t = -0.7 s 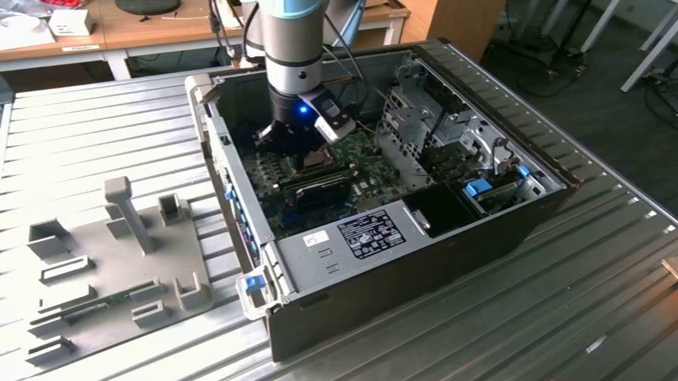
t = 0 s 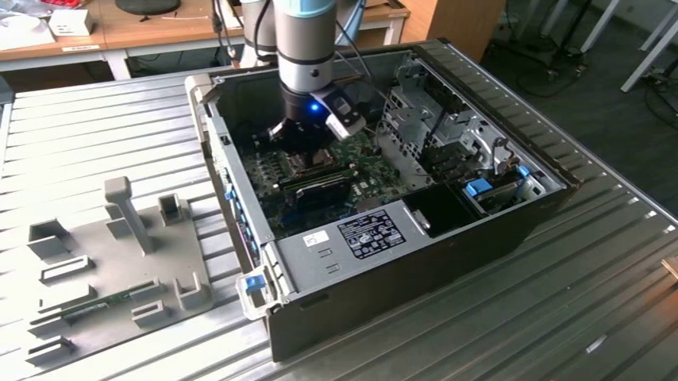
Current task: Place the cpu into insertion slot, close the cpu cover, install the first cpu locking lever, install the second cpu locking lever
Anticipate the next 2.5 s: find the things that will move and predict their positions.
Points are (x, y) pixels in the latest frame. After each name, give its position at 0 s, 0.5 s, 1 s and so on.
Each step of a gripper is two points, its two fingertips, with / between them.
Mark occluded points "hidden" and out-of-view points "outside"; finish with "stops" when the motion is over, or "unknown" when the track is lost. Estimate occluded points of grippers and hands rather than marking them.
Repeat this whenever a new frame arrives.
gripper: (309, 162)/(309, 162) (313, 160)/(313, 161) (313, 158)/(313, 158) (312, 154)/(312, 154) (311, 150)/(310, 150) (311, 148)/(311, 148)

